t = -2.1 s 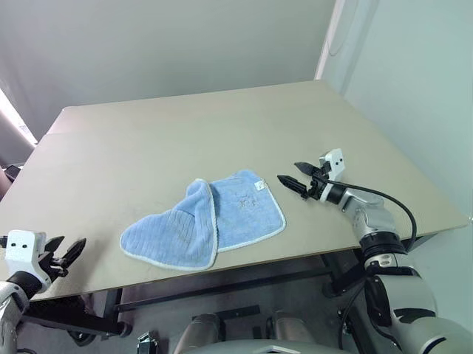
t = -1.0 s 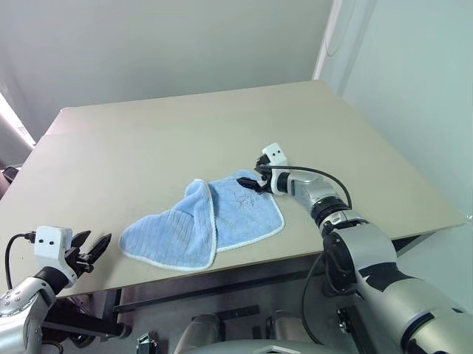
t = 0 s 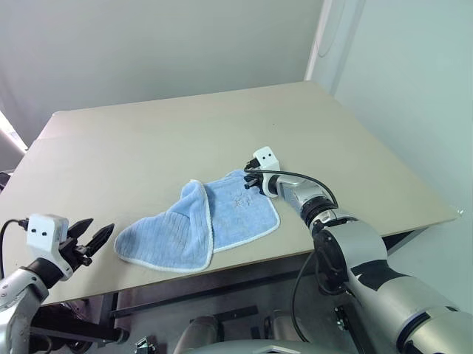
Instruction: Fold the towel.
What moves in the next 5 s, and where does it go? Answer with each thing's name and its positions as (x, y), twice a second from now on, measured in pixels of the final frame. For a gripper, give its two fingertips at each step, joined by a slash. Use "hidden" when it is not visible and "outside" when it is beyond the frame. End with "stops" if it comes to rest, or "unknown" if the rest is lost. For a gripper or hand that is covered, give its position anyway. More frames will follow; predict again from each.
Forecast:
light blue towel: (200, 222) (199, 222) (198, 223) (198, 221) (195, 216) (191, 212) (191, 212) (190, 209) (192, 190) (195, 170) (196, 183)
left gripper: (93, 219)/(114, 224) (138, 228)/(155, 240) (186, 246)/(197, 264) (197, 251)/(203, 262) (181, 252)/(186, 257) (157, 249)/(166, 256) (148, 244)/(160, 254) (139, 226)/(144, 229) (122, 205)/(127, 207) (105, 183)/(109, 184) (97, 193)/(101, 195)
right gripper: (244, 178)/(245, 173) (242, 178)/(243, 174) (239, 178)/(241, 175) (241, 177)/(242, 174) (243, 175)/(245, 172) (244, 173)/(246, 170) (245, 173)/(246, 170) (245, 171)/(246, 168) (258, 151)/(261, 148) (271, 131)/(275, 128) (280, 150)/(285, 147)

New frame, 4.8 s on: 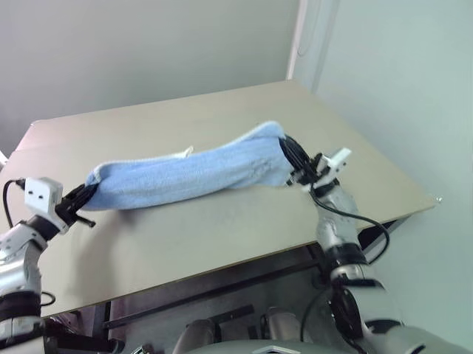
light blue towel: (194, 173) (198, 199) (203, 226) (201, 226) (199, 226) (198, 226) (198, 226) (198, 226) (190, 226) (188, 226) (197, 225)
left gripper: (95, 184)/(98, 185) (101, 208)/(105, 209) (107, 232)/(111, 233) (106, 220)/(117, 225) (105, 205)/(125, 215) (129, 212)/(148, 229) (144, 217)/(162, 236) stops
right gripper: (279, 138)/(284, 135) (281, 168)/(286, 165) (284, 198)/(287, 195) (289, 193)/(291, 190) (299, 186)/(299, 183) (304, 212)/(300, 207) (292, 225)/(286, 215) (299, 231)/(294, 218) (287, 226)/(282, 213) (276, 216)/(268, 202) (274, 207)/(271, 205)

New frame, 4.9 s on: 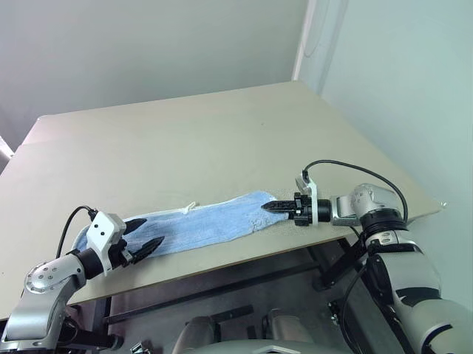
light blue towel: (188, 227) (232, 217) (263, 213) (247, 218) (231, 223) (229, 223) (228, 224) stops
left gripper: (147, 219)/(165, 237) (144, 219)/(162, 236) (142, 218)/(161, 234) (143, 218)/(161, 234) (143, 218)/(162, 234) (145, 219)/(164, 235) (146, 220)/(164, 236) (146, 220)/(165, 236) (146, 218)/(164, 234) (143, 216)/(162, 232) (139, 216)/(158, 230)
right gripper: (264, 209)/(261, 206) (312, 199)/(309, 197) (343, 200)/(340, 199) (306, 210)/(303, 211) (268, 219)/(265, 222) (250, 219)/(251, 228) (237, 216)/(244, 232) (228, 205)/(234, 225) (222, 191)/(221, 208) (218, 197)/(215, 214) (216, 194)/(211, 210)

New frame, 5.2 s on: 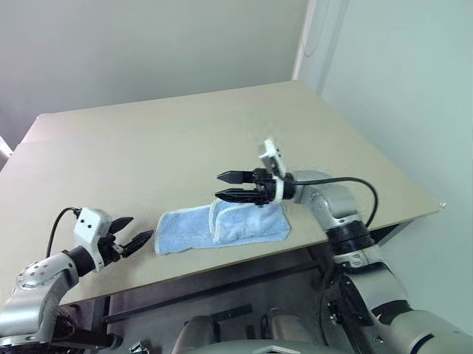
light blue towel: (225, 225) (226, 225) (227, 224) (224, 224) (208, 225) (210, 222) (211, 220) (216, 223) (216, 221) (216, 223) (217, 225)
left gripper: (134, 218)/(154, 230) (148, 235)/(165, 238) (168, 240)/(176, 236) (166, 238)/(172, 236) (149, 234)/(153, 234) (175, 223)/(179, 224) (200, 212)/(205, 215) (227, 231)/(231, 234) (217, 201)/(222, 218) (221, 196)/(228, 213) (235, 208)/(241, 227)
right gripper: (217, 177)/(214, 194) (236, 174)/(230, 193) (242, 176)/(235, 194) (253, 185)/(248, 209) (263, 193)/(259, 221) (268, 194)/(262, 220) (272, 194)/(265, 219) (279, 196)/(270, 221) (279, 193)/(269, 217) (279, 191)/(268, 214) (280, 190)/(268, 213)

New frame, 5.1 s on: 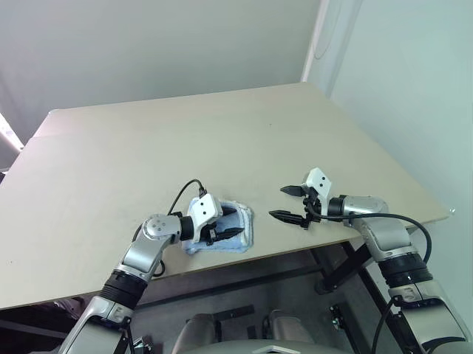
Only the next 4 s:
light blue towel: (217, 226) (217, 225) (217, 224) (217, 219) (219, 206) (221, 194) (235, 172) (245, 164) (245, 164)
left gripper: (237, 210)/(244, 229) (217, 213)/(225, 231) (192, 217)/(200, 235) (179, 219)/(188, 236) (173, 218)/(183, 235) (167, 217)/(178, 233) (164, 214)/(177, 229) (162, 209)/(175, 224) (157, 205)/(170, 219)
right gripper: (280, 190)/(268, 212) (267, 204)/(257, 217) (250, 223)/(242, 224) (238, 226)/(232, 222) (237, 207)/(232, 204) (236, 188)/(233, 186) (244, 175)/(241, 173) (259, 179)/(254, 179) (279, 180)/(267, 191)

